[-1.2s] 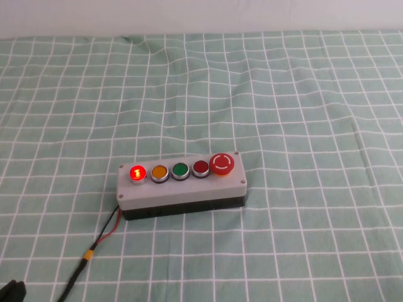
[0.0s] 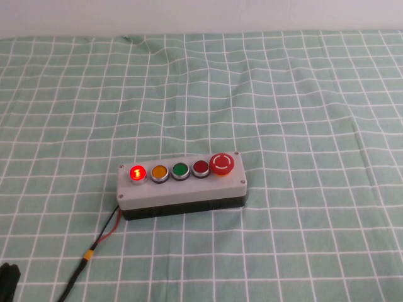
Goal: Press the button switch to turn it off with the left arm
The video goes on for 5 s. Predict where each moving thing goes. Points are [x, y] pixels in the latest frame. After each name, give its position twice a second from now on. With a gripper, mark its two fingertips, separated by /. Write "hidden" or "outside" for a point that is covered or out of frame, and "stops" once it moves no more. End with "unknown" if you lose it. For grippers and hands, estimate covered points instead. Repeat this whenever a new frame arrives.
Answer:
robot's left gripper: [13, 275]/[13, 275] outside outside outside outside [16, 116]/[16, 116] [84, 144]/[84, 144] [126, 162]/[126, 162] [134, 164]/[134, 164] [135, 171]/[135, 171] [133, 173]/[134, 173]

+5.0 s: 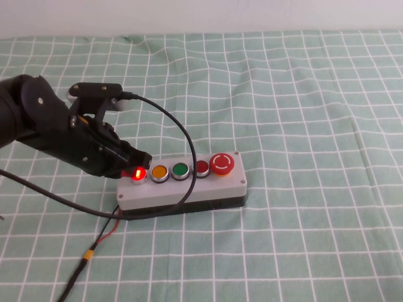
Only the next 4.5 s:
robot's left gripper: [133, 173]/[134, 173] [131, 159]/[131, 159] [71, 108]/[71, 108] [0, 223]/[0, 223] outside outside outside outside [11, 287]/[11, 287] [12, 289]/[12, 289]

